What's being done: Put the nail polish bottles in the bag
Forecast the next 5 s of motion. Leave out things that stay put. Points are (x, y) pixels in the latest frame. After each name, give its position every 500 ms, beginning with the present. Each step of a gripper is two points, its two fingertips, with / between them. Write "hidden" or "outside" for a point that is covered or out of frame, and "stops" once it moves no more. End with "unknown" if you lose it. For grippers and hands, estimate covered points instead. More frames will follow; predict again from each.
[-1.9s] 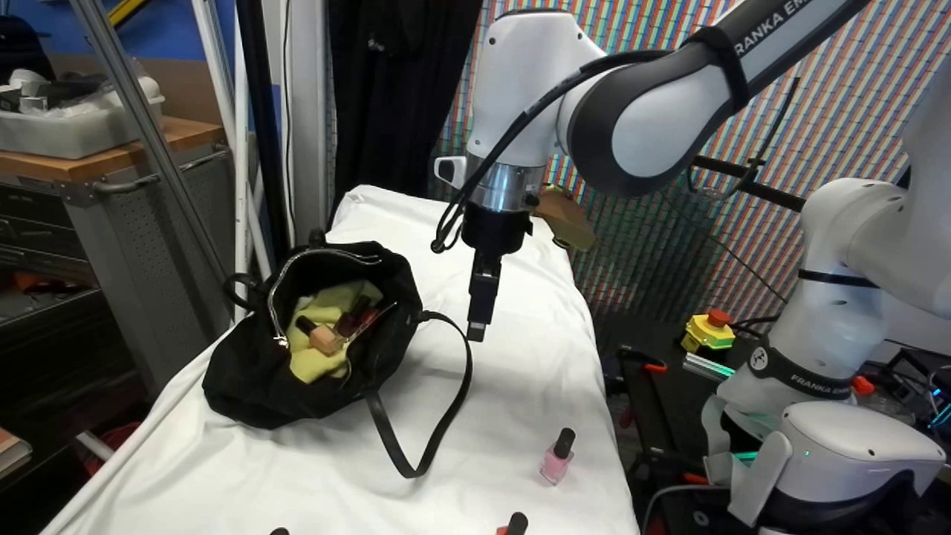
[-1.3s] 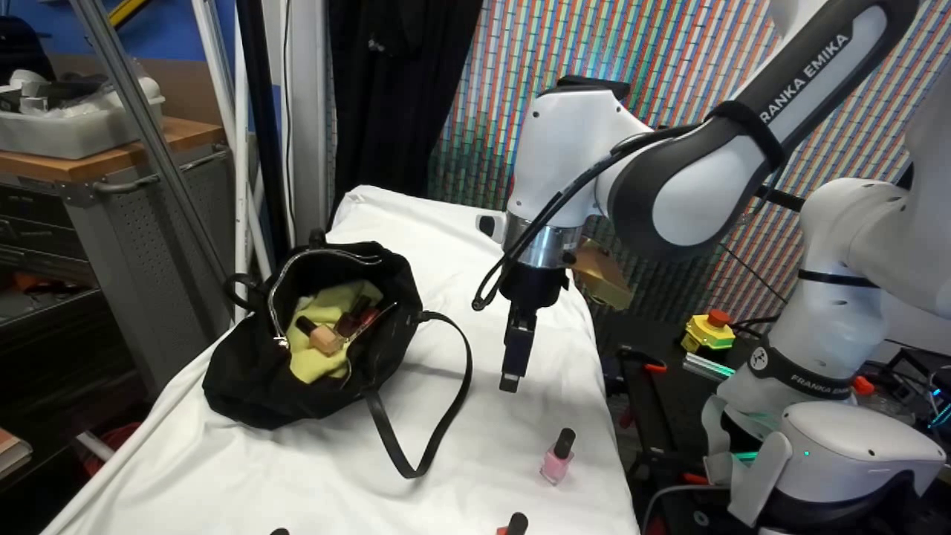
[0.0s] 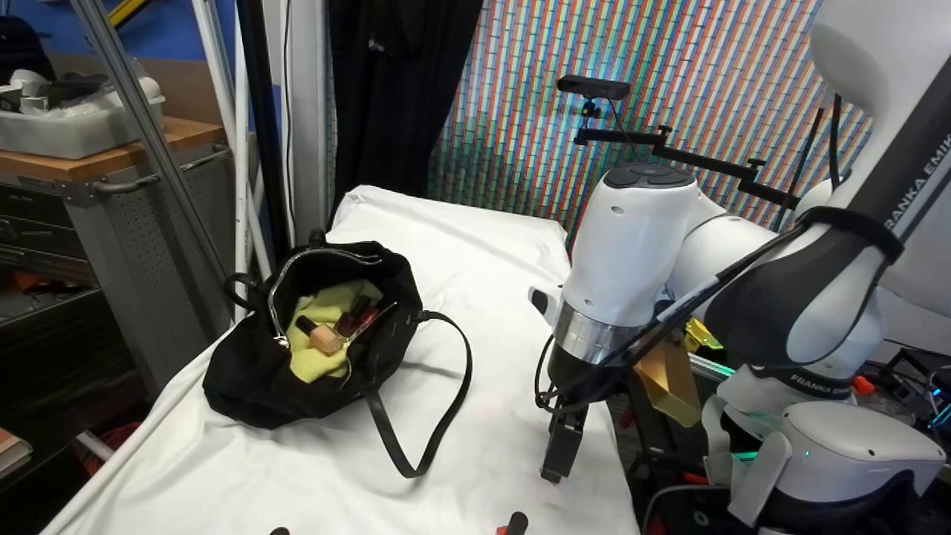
pink nail polish bottle: hidden (557, 456) (557, 456) (557, 457) (556, 458) (544, 445) (487, 387) (407, 331) (338, 314) (312, 323) (324, 354)
gripper: (560, 422)/(550, 476) (566, 439)/(553, 497) (565, 443)/(552, 501) (563, 454)/(553, 495) (564, 462)/(558, 487) (553, 449)/(546, 473) (497, 389)/(487, 410) (421, 328)/(407, 345) (351, 317)/(335, 334) (323, 305)/(305, 321) (325, 290)/(289, 323)

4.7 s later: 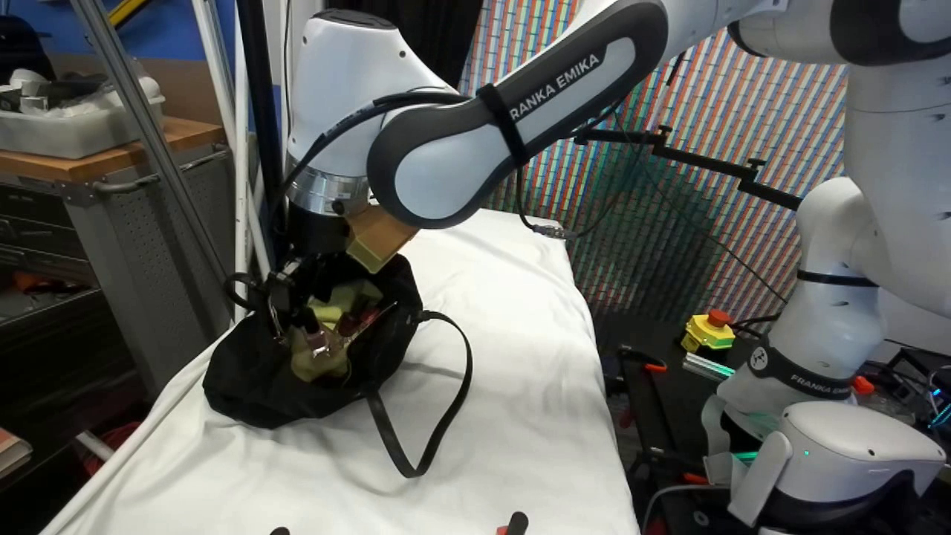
pink nail polish bottle: (315, 336) (332, 371) (332, 374) (331, 374) (331, 374) hidden hidden hidden hidden hidden hidden
gripper: (321, 297)/(295, 322) (327, 289)/(289, 326) (344, 302)/(310, 347) (390, 322)/(368, 377) (410, 368)/(406, 440) (398, 445)/outside (350, 511)/outside (317, 534)/outside (306, 524)/outside (292, 523)/outside (291, 520)/outside

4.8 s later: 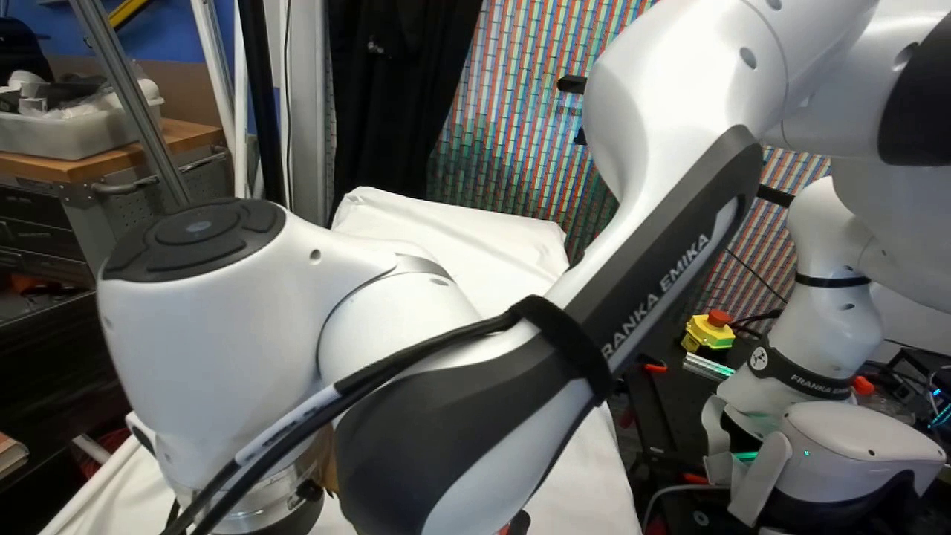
rosy brown nail polish bottle: hidden hidden hidden hidden (284, 505) (284, 405) (290, 313) (323, 286) (335, 275) (325, 305) (324, 315)
gripper: (292, 521)/outside (286, 514)/outside (286, 528)/outside outside (278, 507)/outside (256, 394)/(245, 427) (287, 311)/(276, 334) (329, 283)/(318, 301) (335, 270)/(323, 286) (322, 274)/(304, 289) (326, 261)/(289, 290)

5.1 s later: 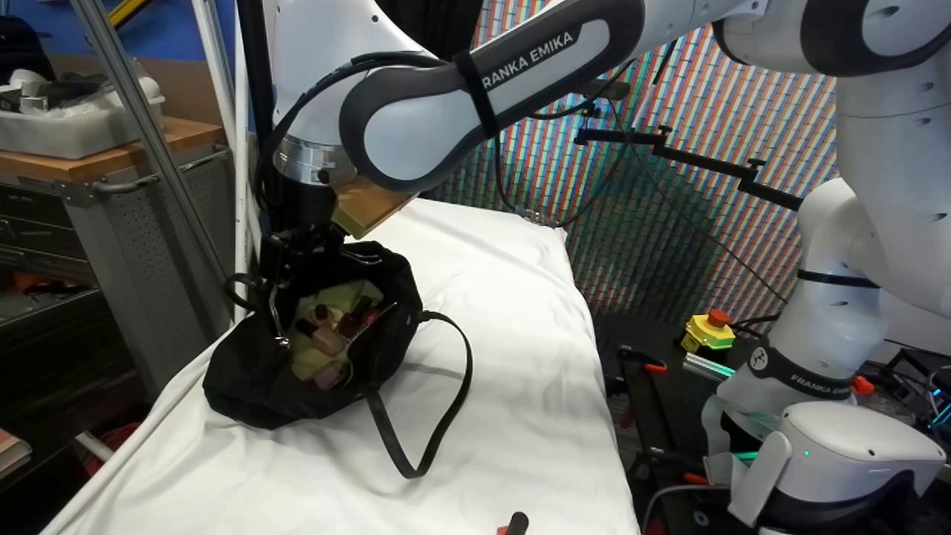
gripper: (329, 262)/(288, 294) (366, 290)/(332, 328) (442, 328)/(422, 374) (517, 353)/(516, 405) (564, 394)/(582, 456) (581, 462)/outside (556, 517)/outside (517, 528)/outside (498, 515)/outside (486, 517)/outside (488, 526)/outside

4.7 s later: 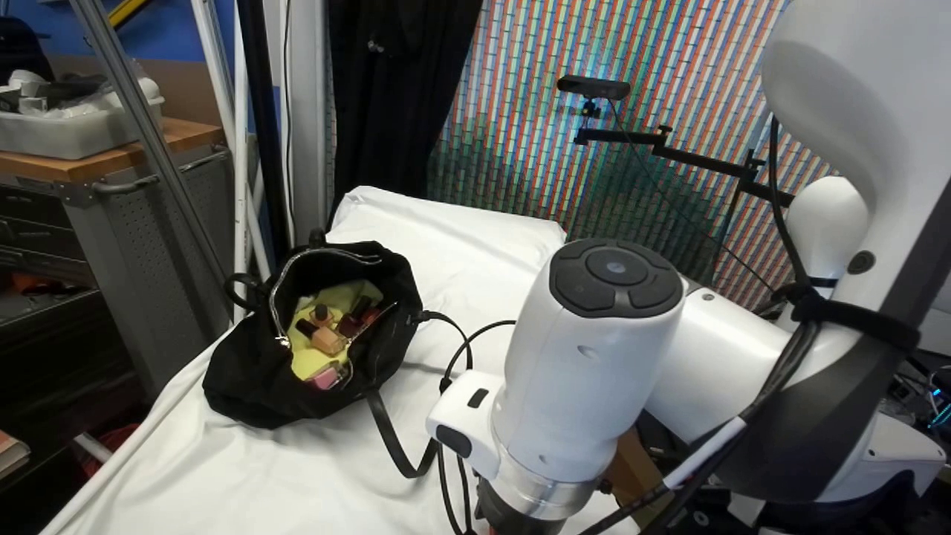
red nail polish bottle: hidden hidden hidden hidden hidden (334, 349) (322, 312) (322, 318) (326, 339) (328, 350) (328, 354)
gripper: (483, 517)/outside (492, 533)/outside outside (472, 516)/outside (403, 428)/(400, 462) (349, 342)/(340, 369) (327, 289)/(315, 311) (322, 284)/(309, 305) (317, 278)/(291, 321) (333, 285)/(303, 334) (405, 307)/(382, 361)

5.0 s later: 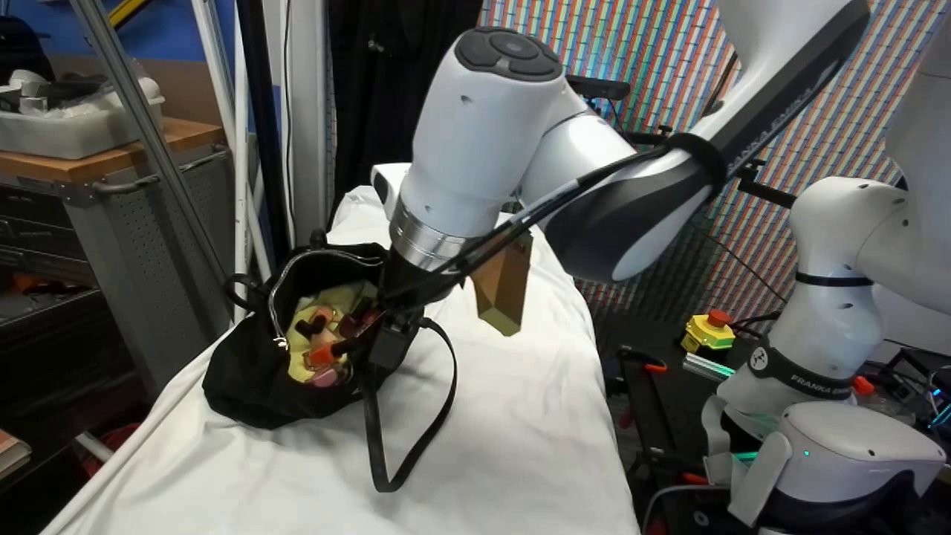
gripper: (405, 307)/(382, 361) (478, 370)/(471, 438) (527, 457)/outside (548, 534)/outside outside outside outside outside outside outside outside

